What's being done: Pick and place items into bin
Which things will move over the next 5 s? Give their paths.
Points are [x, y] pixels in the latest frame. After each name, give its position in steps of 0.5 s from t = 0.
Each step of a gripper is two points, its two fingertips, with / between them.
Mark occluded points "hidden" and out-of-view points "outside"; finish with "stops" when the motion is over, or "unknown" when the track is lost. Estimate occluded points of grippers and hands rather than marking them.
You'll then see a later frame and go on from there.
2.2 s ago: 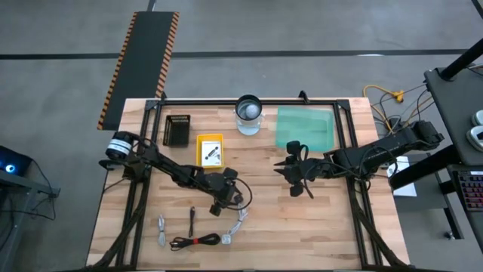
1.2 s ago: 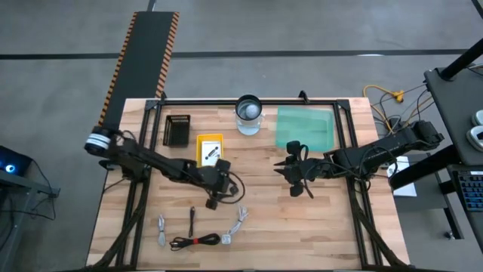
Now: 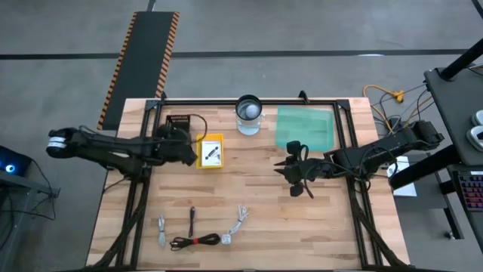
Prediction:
white coiled cable: [239, 219] [239, 219] [239, 219] [239, 219] [239, 219] [239, 220] [239, 220] [239, 220] [239, 220] [239, 221] [265, 220]
robot's left gripper: [185, 134]/[191, 141] [176, 129]/[184, 134] [174, 128]/[185, 135] [201, 135]/[208, 147] [229, 187]/[224, 202] [231, 227]/[223, 243] [231, 229]/[224, 244] [231, 230]/[225, 245] [231, 229]/[225, 245] [232, 231]/[227, 246] [229, 234]/[227, 241]

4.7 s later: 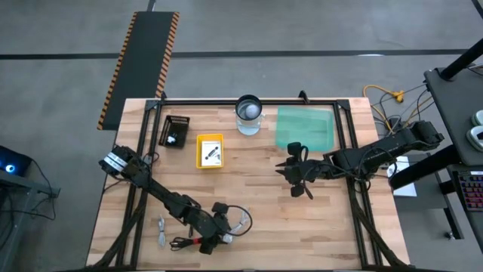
white and blue plug adapter: [227, 238] [227, 235] [215, 200] hidden hidden hidden hidden hidden hidden hidden hidden
white coiled cable: [240, 221] [282, 219] [290, 219] stops
robot's left gripper: [231, 232]/[227, 244] [228, 232]/[226, 239] [216, 200]/[216, 208] [193, 154]/[196, 160] [176, 132]/[181, 137] [168, 131]/[173, 135] [170, 128]/[178, 136] [204, 131]/[207, 142] [207, 135]/[209, 147] stops
robot's right gripper: [276, 169]/[276, 166] [276, 169]/[276, 166] [276, 169]/[276, 166] [277, 170]/[276, 167] [277, 170]/[277, 167] [277, 170]/[277, 167] [277, 170]/[277, 167] [279, 191]/[277, 186] [300, 213]/[292, 205] [299, 215]/[291, 207] [294, 212]/[287, 204]

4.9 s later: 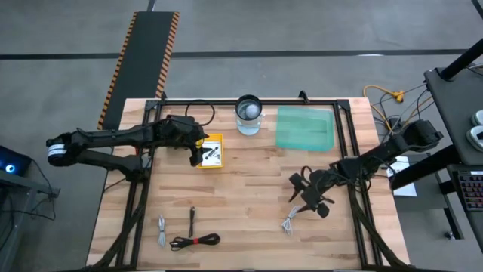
white coiled cable: [291, 219] [291, 219] [288, 215] [292, 170] [297, 125] [302, 130] hidden hidden hidden hidden hidden
robot's left gripper: [209, 136]/[211, 147] [209, 136]/[211, 147] [208, 136]/[211, 147] [209, 137]/[211, 147] [208, 137]/[211, 148] [208, 137]/[211, 148] [209, 151]/[212, 161] [190, 191]/[197, 197] [163, 222]/[174, 225] [156, 226]/[167, 230] [157, 227]/[166, 230]
robot's right gripper: [296, 212]/[289, 203] [292, 217]/[285, 209] [289, 212]/[286, 210] [279, 168]/[279, 168] [300, 127]/[301, 126] [298, 129]/[301, 125] [280, 138]/[283, 131] [276, 138]/[278, 132] [265, 140]/[267, 134] [259, 140]/[260, 135] [259, 141]/[261, 136]

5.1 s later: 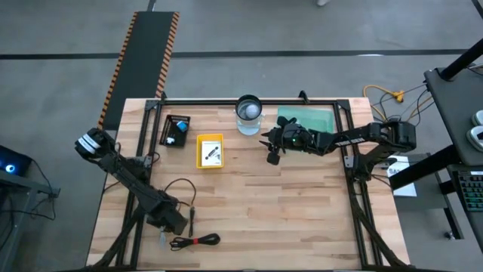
gray bundled cable: [162, 230] [160, 225] [175, 206] [202, 194] [216, 180] [230, 174] [240, 169] [241, 168] [243, 167] hidden hidden
robot's left gripper: [159, 228]/[165, 231] [161, 228]/[161, 228] [181, 209]/[181, 209] [209, 193]/[209, 193] [222, 178]/[222, 178] [236, 172]/[236, 172] [246, 164]/[246, 164] [248, 165]/[248, 165] [248, 164]/[248, 165] [242, 161]/[244, 171] [234, 161]/[236, 173]
robot's right gripper: [259, 141]/[261, 136] [260, 141]/[261, 137] [261, 142]/[262, 138] [254, 164]/[252, 160] [251, 182]/[247, 171] [248, 178]/[244, 164] [246, 176]/[243, 163] [246, 173]/[244, 165] [245, 168]/[244, 167] [263, 139]/[263, 139] [299, 118]/[299, 118]

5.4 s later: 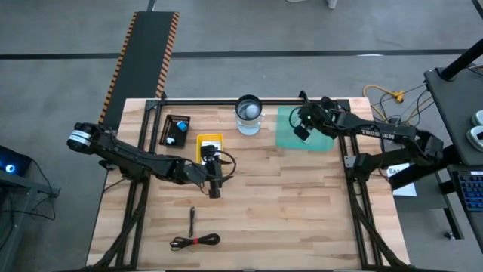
small black cable: [192, 221] [192, 221] [192, 221] [192, 221] [192, 221] [192, 217] [211, 199] [233, 178] [250, 162] [259, 155] [261, 153]
robot's left gripper: [231, 163]/[233, 174] [225, 184]/[224, 195] [205, 203]/[210, 209] [188, 220]/[197, 223] [188, 218]/[197, 222] [194, 215]/[195, 216] [226, 190]/[226, 191] [248, 168]/[248, 169] [257, 158]/[257, 159] [266, 149]/[266, 150] [269, 148]/[269, 149]
robot's right gripper: [305, 115]/[307, 112] [300, 118]/[306, 113] [278, 126]/[280, 120] [275, 131]/[278, 125] [275, 132]/[277, 126] [275, 132]/[277, 126] [270, 151]/[269, 146] [273, 174]/[269, 168] [267, 166]/[263, 153] [266, 163]/[263, 151] [264, 157]/[263, 148]

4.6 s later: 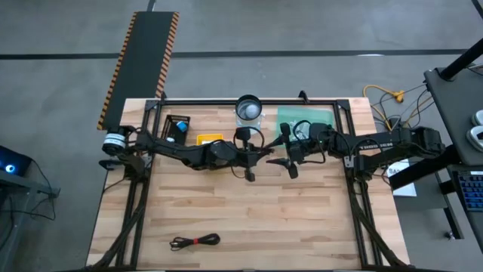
small black cable: [261, 153] [261, 153] [264, 149] [281, 134] [300, 122] hidden hidden hidden hidden hidden hidden
black cable with red strap: [195, 242] [195, 242] [195, 242] [195, 242] [195, 242] [195, 242] [195, 242] [199, 237] [209, 225] [218, 212] [241, 171]
robot's left gripper: [268, 149]/[268, 149] [269, 148]/[269, 149] [269, 147]/[269, 149] [252, 146]/[253, 154] [221, 161]/[223, 169] [217, 188]/[217, 195] [202, 224]/[203, 231] [195, 241]/[197, 249] [194, 240]/[195, 246] [212, 221]/[212, 222] [242, 167]/[243, 168]
robot's right gripper: [265, 161]/[263, 149] [264, 156]/[263, 148] [264, 153]/[263, 151] [273, 135]/[273, 133] [297, 116]/[299, 112] [298, 116]/[304, 108] [297, 116]/[304, 109] [297, 116]/[304, 109] [295, 119]/[301, 112] [292, 120]/[297, 113] [281, 139]/[280, 129]

